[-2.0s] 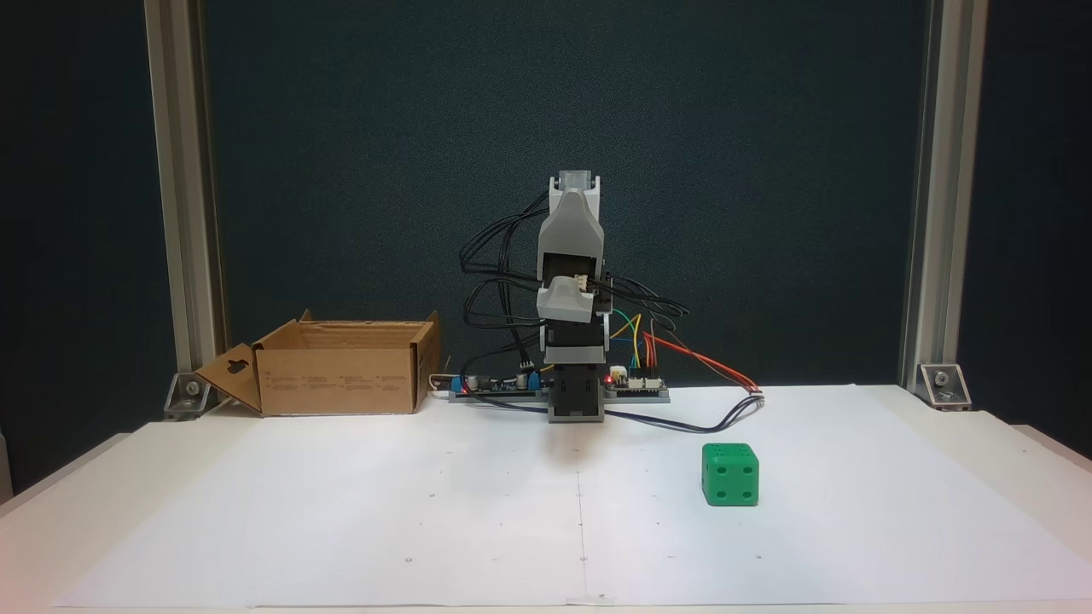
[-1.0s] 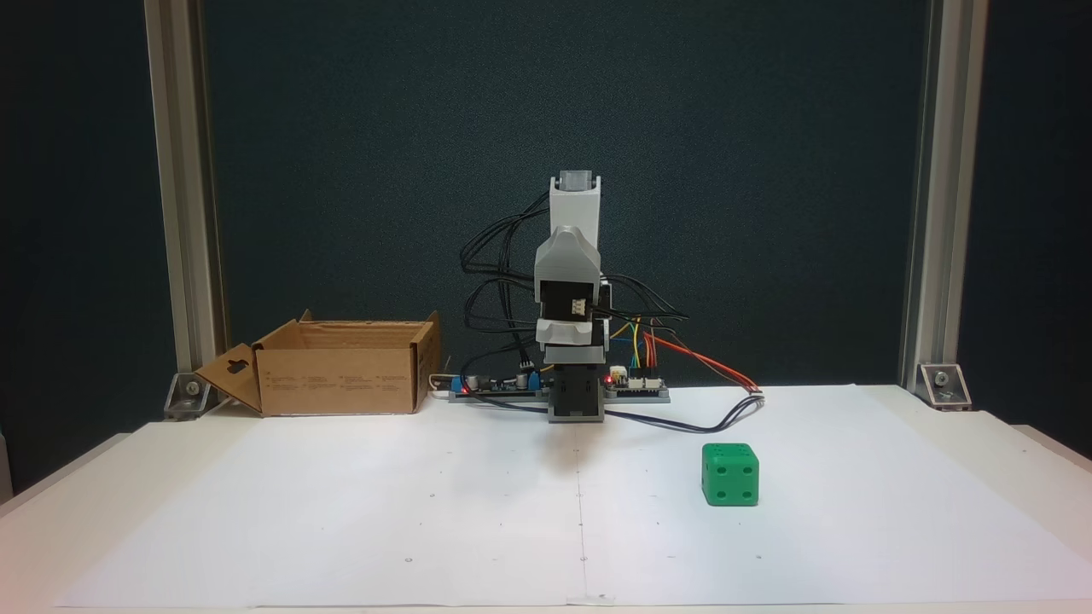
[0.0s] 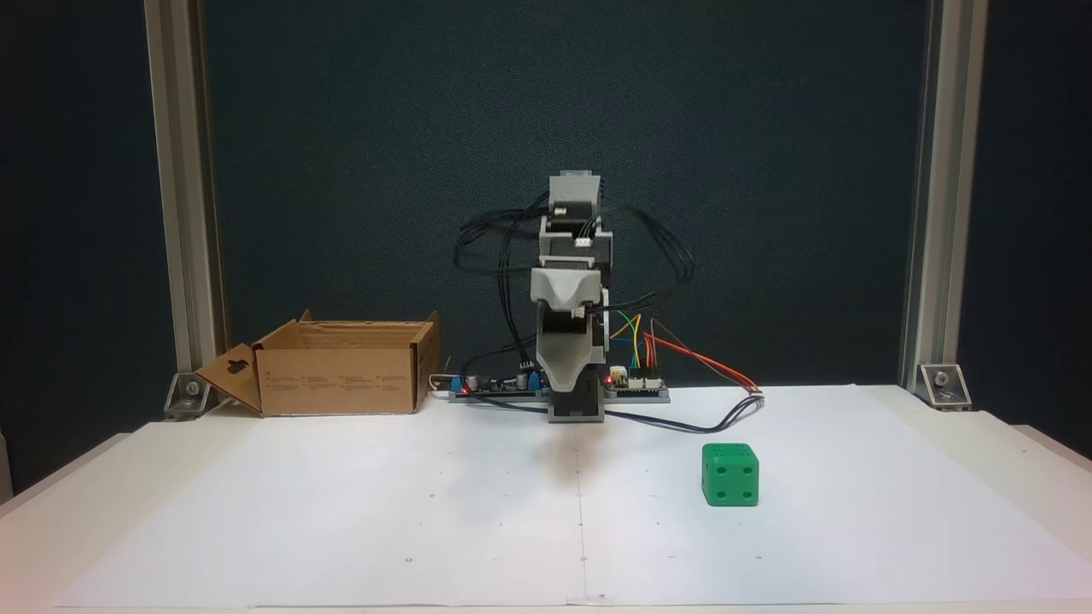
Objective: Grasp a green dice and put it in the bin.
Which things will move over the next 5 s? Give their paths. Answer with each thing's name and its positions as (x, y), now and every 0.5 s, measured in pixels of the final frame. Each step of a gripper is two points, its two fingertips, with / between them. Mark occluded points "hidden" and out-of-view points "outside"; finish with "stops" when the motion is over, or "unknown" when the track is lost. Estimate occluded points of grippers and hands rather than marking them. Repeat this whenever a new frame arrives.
gripper: (571, 289)/(572, 354) (612, 325)/(611, 356) (657, 296)/(662, 318) (712, 300)/(717, 317) (732, 339)/(731, 344) (703, 298)/(706, 301) (707, 330)/(715, 325) (711, 361)/(718, 349) (713, 392)/(716, 373) (740, 401)/(736, 383) (754, 430)/(747, 410)

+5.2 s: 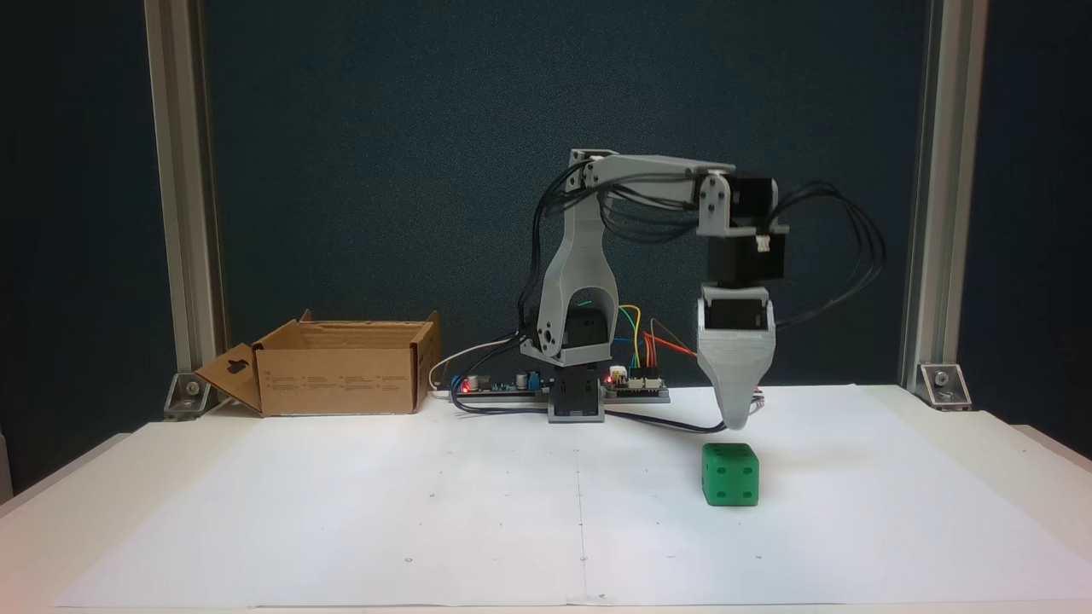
green dice: (730, 474) (730, 474) (730, 474) (730, 474) (730, 474) (730, 474) (730, 473) (729, 471) (726, 459) (638, 317) (462, 263)
gripper: (760, 437)/(753, 417) (764, 438)/(755, 419) (754, 463)/(748, 437) (753, 499)/(747, 469) (739, 520)/(737, 486) (737, 521)/(735, 491) (740, 518)/(737, 492) (742, 512)/(740, 494) (743, 503)/(741, 487) (656, 361)/(669, 358) (402, 269)/(434, 278)

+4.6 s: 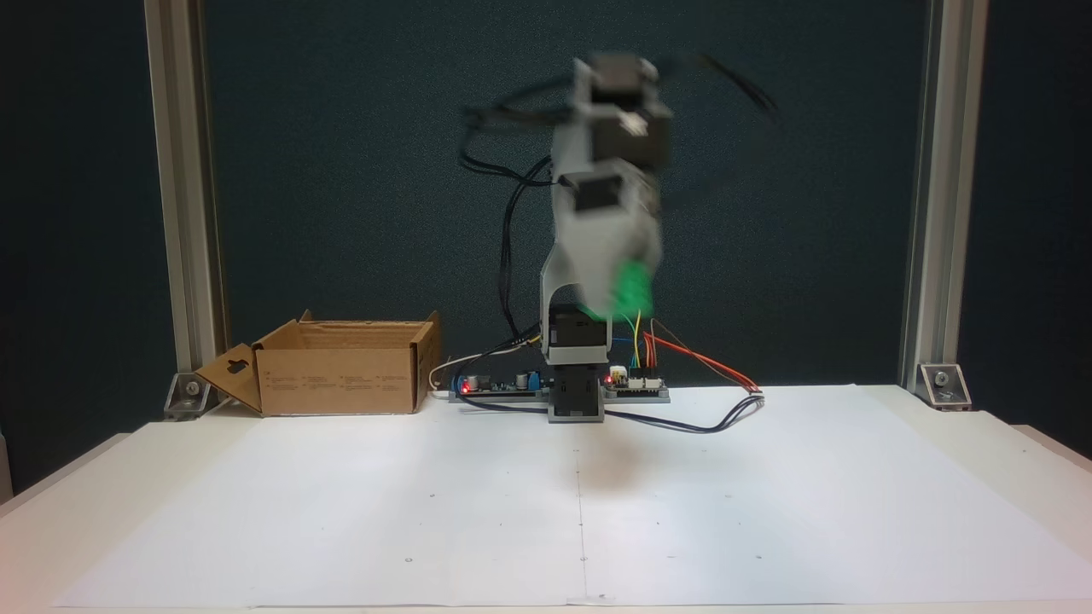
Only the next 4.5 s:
green dice: (618, 288) (423, 257) (368, 282) (347, 321) hidden hidden hidden hidden hidden hidden
gripper: (616, 320)/(635, 322) (365, 265)/(398, 275) (333, 249)/(361, 258) (318, 329)/(342, 334) (294, 319)/(340, 331) (262, 149)/(306, 198) (509, 165)/(525, 229) (585, 198)/(586, 271) (567, 255)/(570, 331) (568, 268)/(571, 343)

